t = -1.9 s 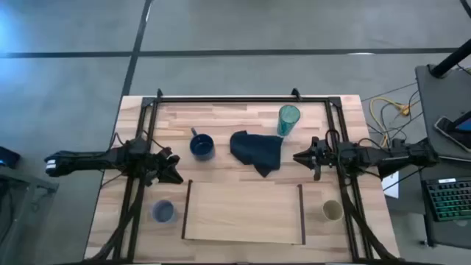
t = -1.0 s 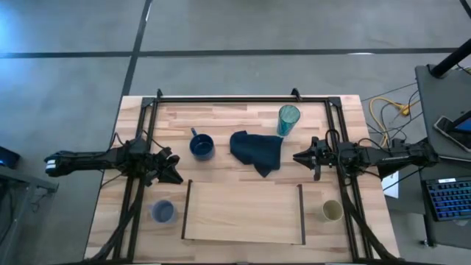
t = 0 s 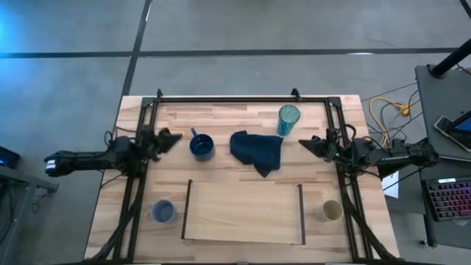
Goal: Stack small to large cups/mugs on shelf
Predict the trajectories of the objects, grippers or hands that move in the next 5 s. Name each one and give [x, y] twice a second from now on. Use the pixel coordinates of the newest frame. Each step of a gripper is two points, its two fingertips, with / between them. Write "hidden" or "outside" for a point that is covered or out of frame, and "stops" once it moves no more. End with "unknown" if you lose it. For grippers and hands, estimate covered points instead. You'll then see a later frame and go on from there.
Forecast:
robot's left gripper: [184, 136]/[184, 137] [179, 125]/[178, 126] [168, 117]/[168, 118] [169, 129]/[171, 130] [182, 135]/[184, 135] [185, 142]/[187, 142] [188, 146]/[190, 146] [190, 150]/[193, 150] [192, 148]/[194, 148] [196, 146]/[198, 145] [189, 145]/[191, 145]
robot's right gripper: [300, 140]/[299, 139] [305, 128]/[304, 128] [306, 129]/[305, 129] [305, 116]/[307, 116] [307, 111]/[311, 112] [311, 116]/[316, 117] stops

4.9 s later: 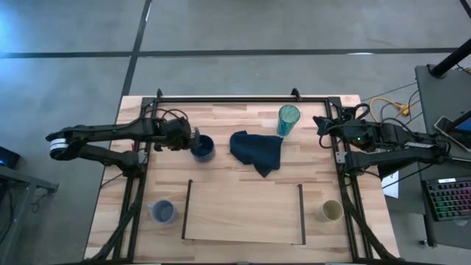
large dark blue mug: [202, 148] [203, 148] [198, 149] [194, 140] [193, 138] [193, 138] [193, 138] [193, 138] [190, 139] [193, 143] [198, 145]
robot's left gripper: [189, 145]/[191, 145] [190, 147]/[192, 147] [193, 141]/[193, 141] [193, 131]/[194, 133] [188, 137]/[190, 138] [189, 129]/[191, 131] [189, 111]/[191, 112] [183, 122]/[184, 124] [176, 131]/[178, 132] [180, 143]/[181, 144] [193, 147]/[194, 148]

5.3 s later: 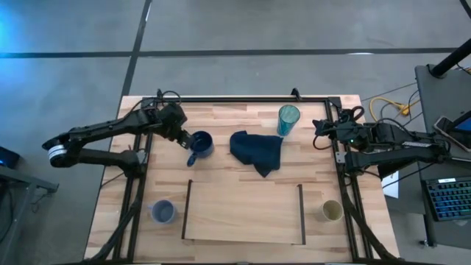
large dark blue mug: [201, 146] [201, 146] [201, 146] [201, 146] [202, 146] [202, 132] [204, 156] [206, 189] [211, 210] stops
robot's left gripper: [188, 136]/[189, 137] [185, 133]/[188, 135] [188, 136]/[192, 139] [192, 139]/[194, 140] [193, 138]/[194, 138] [191, 123]/[191, 123] [199, 149]/[200, 149] [194, 183]/[194, 183] [197, 205]/[198, 205] stops
robot's right gripper: [313, 121]/[318, 122] [313, 121]/[318, 122] [313, 121]/[318, 122] [313, 121]/[318, 122] [313, 121]/[318, 122] [313, 121]/[318, 122] [312, 122]/[318, 123] [298, 136]/[302, 136] [288, 154]/[290, 152] [286, 158]/[286, 156] [286, 179]/[285, 177]

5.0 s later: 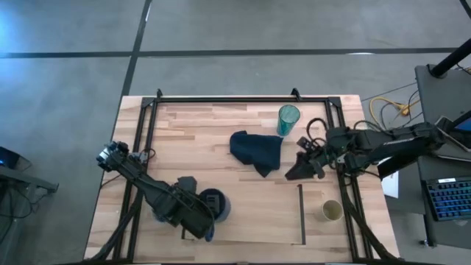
robot's left gripper: [199, 206]/[199, 206] [196, 207]/[196, 207] [195, 207]/[195, 207] [195, 207]/[195, 207] [194, 206]/[198, 206] [196, 205]/[200, 205] [192, 212]/[196, 212] [194, 195]/[198, 196] [194, 184]/[198, 185] [192, 179]/[195, 180] [192, 179]/[195, 180]
robot's right gripper: [286, 179]/[285, 177] [267, 193]/[266, 191] [254, 213]/[253, 211] [240, 226]/[239, 223] [239, 226]/[239, 224] [235, 219]/[235, 216] [233, 215]/[233, 212] [232, 212]/[231, 210] [229, 211]/[229, 208] [226, 211]/[226, 208] [223, 211]/[223, 209]

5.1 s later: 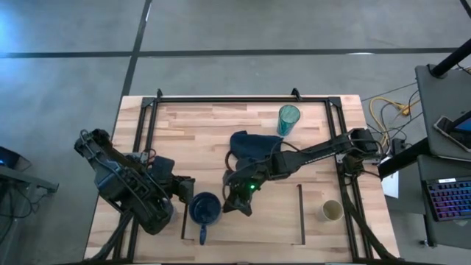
robot's left gripper: [192, 179]/[195, 180] [193, 177]/[196, 178] [204, 177]/[207, 180] [191, 154]/[194, 156] [178, 159]/[181, 161] [162, 172]/[163, 175] [160, 176]/[160, 182] [161, 186]/[161, 194] [163, 193]/[162, 200] [164, 198]/[163, 205] [164, 199]/[164, 206]
robot's right gripper: [224, 211]/[224, 209] [235, 192]/[235, 189] [258, 165]/[258, 162] [290, 149]/[292, 146] [292, 145]/[294, 143] [291, 145]/[294, 142] [281, 155]/[284, 153] [278, 173]/[281, 171] [279, 177]/[282, 175] stops

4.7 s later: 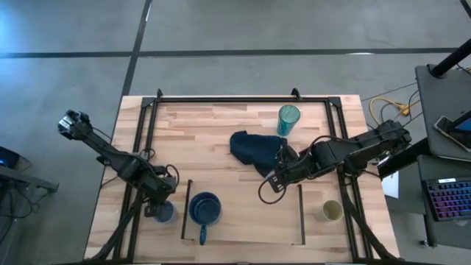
small light blue mug: [163, 212] [163, 212] [165, 212] [167, 202] [169, 190] [170, 185] stops
robot's left gripper: [164, 199]/[164, 206] [164, 200]/[164, 206] [164, 202]/[164, 203] [161, 200]/[161, 200] [158, 184]/[158, 184] [158, 186]/[158, 186] [159, 185]/[159, 185] [160, 187]/[162, 187] [158, 182]/[162, 182] [158, 179]/[162, 181] [160, 178]/[164, 180]
robot's right gripper: [279, 177]/[282, 176] [279, 177]/[282, 175] [279, 177]/[282, 175] [279, 177]/[282, 175] [280, 173]/[283, 171] [277, 157]/[280, 155] [266, 147]/[268, 145] stops

